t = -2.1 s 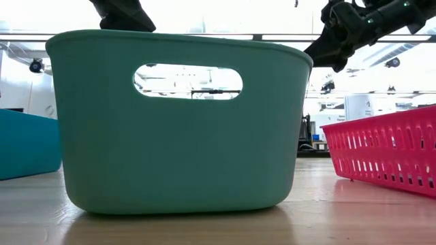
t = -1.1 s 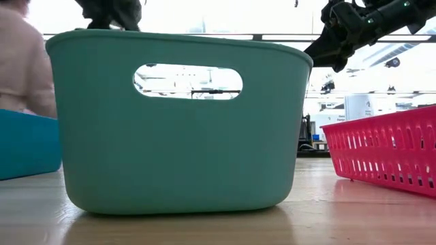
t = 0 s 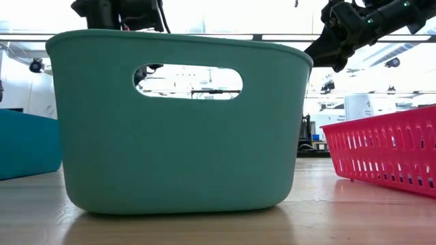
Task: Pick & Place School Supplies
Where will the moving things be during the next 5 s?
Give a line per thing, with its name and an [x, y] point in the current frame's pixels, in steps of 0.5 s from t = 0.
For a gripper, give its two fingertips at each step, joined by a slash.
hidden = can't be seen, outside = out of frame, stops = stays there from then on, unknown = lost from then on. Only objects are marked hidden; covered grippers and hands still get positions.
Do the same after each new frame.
dark blue eraser: hidden hidden hidden hidden hidden hidden hidden hidden [192, 78] [219, 31] [227, 22]
left gripper: [124, 105]/[114, 112] [130, 118]/[119, 123] [139, 132]/[128, 136] [144, 146]/[133, 150] [147, 156]/[138, 158] [147, 157]/[140, 159] [155, 144]/[150, 146] [175, 110]/[171, 113] [197, 73]/[193, 77] [222, 24]/[219, 30] [230, 14]/[227, 21]

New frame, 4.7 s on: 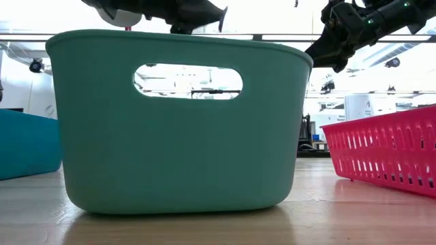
dark blue eraser: [223, 20] [230, 23] [237, 27] [241, 30] stops
left gripper: [225, 12]/[223, 18] [233, 15]/[230, 22] [240, 19]/[237, 26] [243, 22]/[241, 29] [243, 24]/[241, 31] [243, 24]/[241, 31] [244, 24]/[241, 31] [245, 24]/[241, 31] [246, 23]/[240, 31] [247, 22]/[240, 31] [244, 16]/[236, 26]
right gripper: [297, 59]/[300, 64] [288, 53]/[291, 58] [279, 47]/[282, 53] [259, 38]/[262, 44] [238, 34]/[242, 40] [230, 33]/[234, 39] [230, 35]/[233, 38] stops

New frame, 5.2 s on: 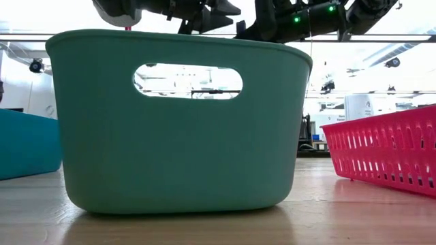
dark blue eraser: [241, 31] [270, 33] [327, 25] [375, 33] [409, 83] [413, 105] hidden hidden hidden hidden hidden
left gripper: [241, 12]/[234, 22] [225, 14]/[219, 24] [221, 11]/[216, 20] [220, 18]/[214, 27] [218, 24]/[213, 32] [218, 27]/[212, 34] [218, 29]/[212, 36] [217, 30]/[211, 37] [210, 38]/[203, 46] [190, 70]/[181, 78] [172, 114]/[161, 119]
right gripper: [231, 37]/[233, 39] [262, 39]/[265, 42] [323, 35]/[326, 38] [383, 40]/[388, 42] [424, 87]/[428, 89] [430, 110]/[435, 111] [417, 107]/[424, 110] [401, 101]/[410, 104] [356, 85]/[364, 88] [295, 55]/[300, 59] [281, 32]/[284, 37]

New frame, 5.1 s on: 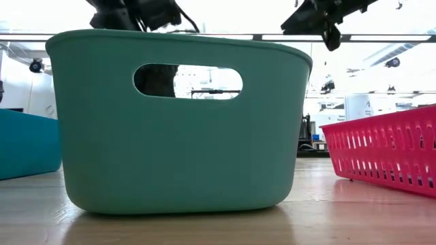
left gripper: [168, 123]/[157, 127] [160, 135]/[147, 138] [157, 145]/[144, 148] [160, 152]/[147, 154] [160, 153]/[147, 156] [160, 155]/[147, 158] [160, 157]/[148, 159] [160, 159]/[148, 161] [163, 156]/[151, 158] [166, 146]/[154, 149] [164, 142]/[152, 145]

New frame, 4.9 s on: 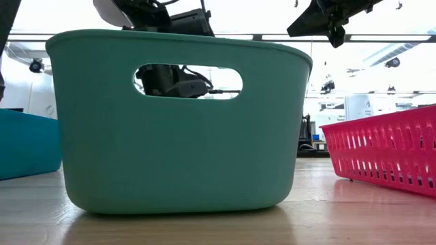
left gripper: [164, 143]/[152, 146] [165, 138]/[152, 141] [165, 133]/[153, 135] [163, 134]/[151, 136] [160, 137]/[148, 139] [162, 139]/[149, 142] [165, 141]/[153, 143] [169, 140]/[156, 143] [167, 148]/[155, 151] [163, 156]/[151, 159] [160, 157]/[149, 159]

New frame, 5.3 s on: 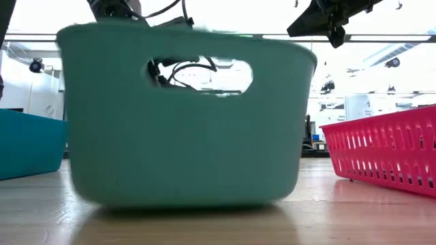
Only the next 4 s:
green plastic basket: [186, 115] [191, 117] [197, 119] [202, 120] stops
left gripper: [158, 158]/[147, 160] [161, 157]/[150, 159] [163, 155]/[153, 158] [166, 154]/[155, 157] [190, 121]/[182, 125] [213, 66]/[208, 71] [222, 38]/[217, 44] [226, 37]/[221, 43] [233, 35]/[228, 41]

